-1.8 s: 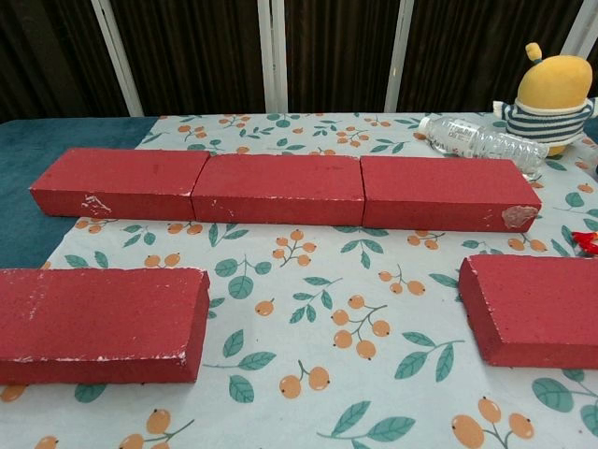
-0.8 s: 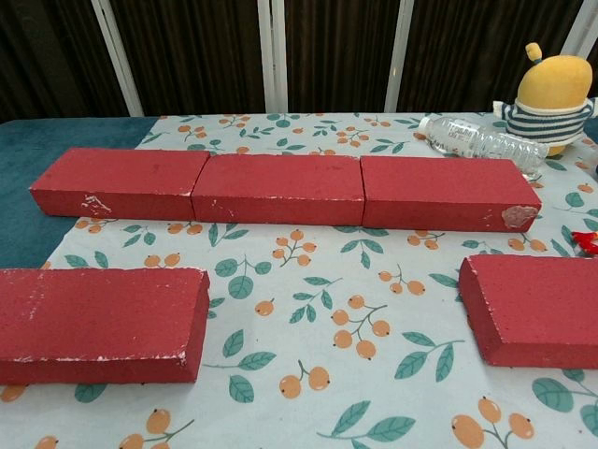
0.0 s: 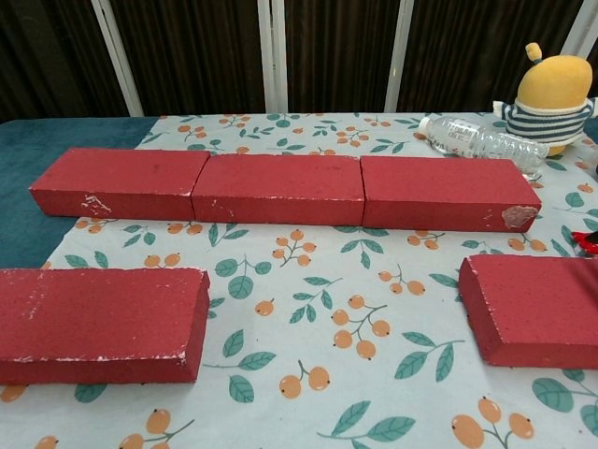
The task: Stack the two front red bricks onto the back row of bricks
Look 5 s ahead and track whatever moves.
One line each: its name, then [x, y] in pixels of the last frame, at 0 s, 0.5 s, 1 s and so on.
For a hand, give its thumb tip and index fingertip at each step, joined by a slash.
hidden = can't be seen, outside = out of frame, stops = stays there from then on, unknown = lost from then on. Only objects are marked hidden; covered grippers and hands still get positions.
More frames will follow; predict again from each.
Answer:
red brick: [536, 310] [536, 310] [535, 307] [532, 300] [526, 256] [506, 172] [446, 145] [399, 147] [380, 159] [377, 161] [376, 163]
right robot hand: [596, 341]/[586, 239] [596, 346]/[557, 241] [596, 348]/[534, 243] [595, 344]/[527, 243] [579, 298]/[512, 204] [526, 204]/[471, 123] [441, 167]/[407, 106] [387, 165]/[364, 114] [371, 176]/[349, 125] [368, 178]/[346, 127] [368, 180]/[344, 128]

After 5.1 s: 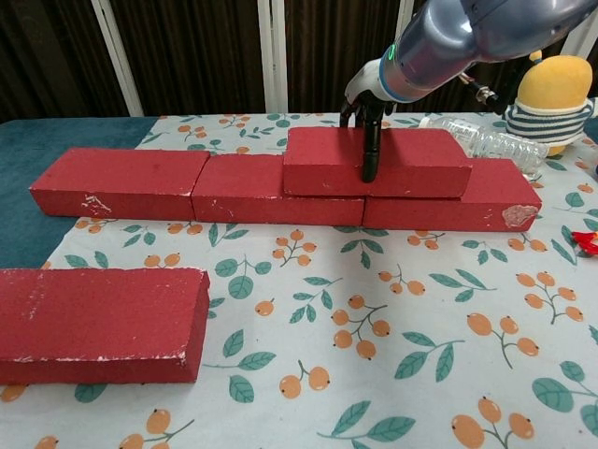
left robot hand: outside outside outside outside outside outside outside outside outside [0, 285]/[65, 185] [28, 345]/[106, 230]
right robot hand: [367, 181]/[343, 128] [367, 181]/[344, 129] [365, 182]/[342, 129] [361, 182]/[340, 125] [360, 176]/[338, 119] [358, 159]/[332, 101] outside outside outside outside outside

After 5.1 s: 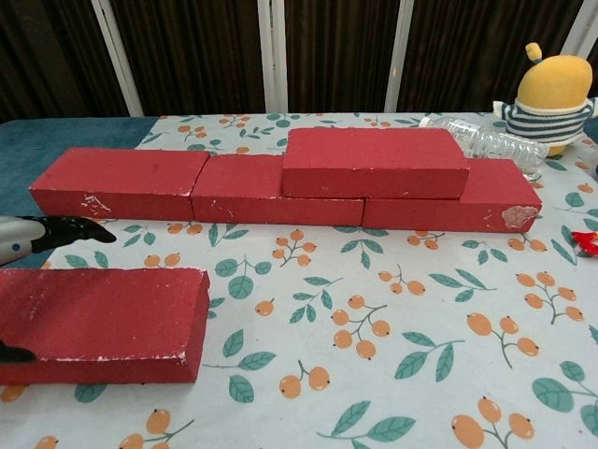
red brick with chipped edges: [99, 325] [101, 324] [101, 324] [101, 324] [101, 322] [102, 311] [108, 274] [125, 166] [143, 115] [168, 119] [185, 131]
left robot hand: [34, 356]/[114, 239] [43, 363]/[131, 254] [50, 366]/[135, 239] [43, 375]/[129, 255] [44, 368]/[125, 260] [46, 350]/[123, 248] [59, 305]/[134, 224] [89, 189]/[155, 121] [116, 136]/[159, 75] [144, 141]/[188, 80] [163, 152]/[202, 94]

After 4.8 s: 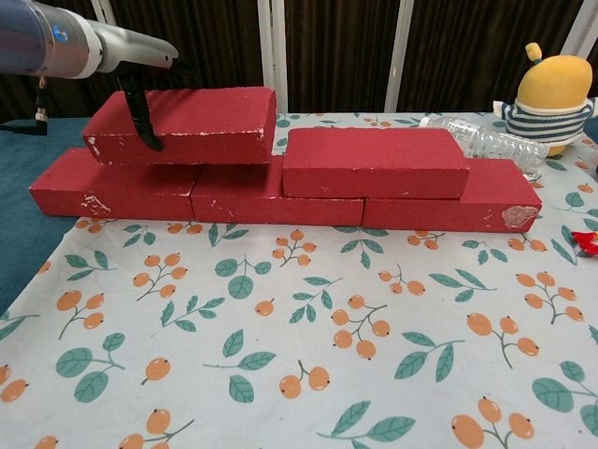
red brick with chipped edges: [182, 126] [190, 139] [197, 148] [200, 152] [200, 155] [201, 156] stops
left robot hand: [159, 148]/[198, 88] [169, 159]/[208, 102] [176, 167]/[216, 112] [179, 172]/[220, 117] [180, 175]/[219, 120] [182, 175]/[220, 121] [183, 177]/[221, 123] [184, 178]/[221, 125] [184, 177]/[224, 122] [185, 178]/[225, 121] [179, 157]/[221, 99]

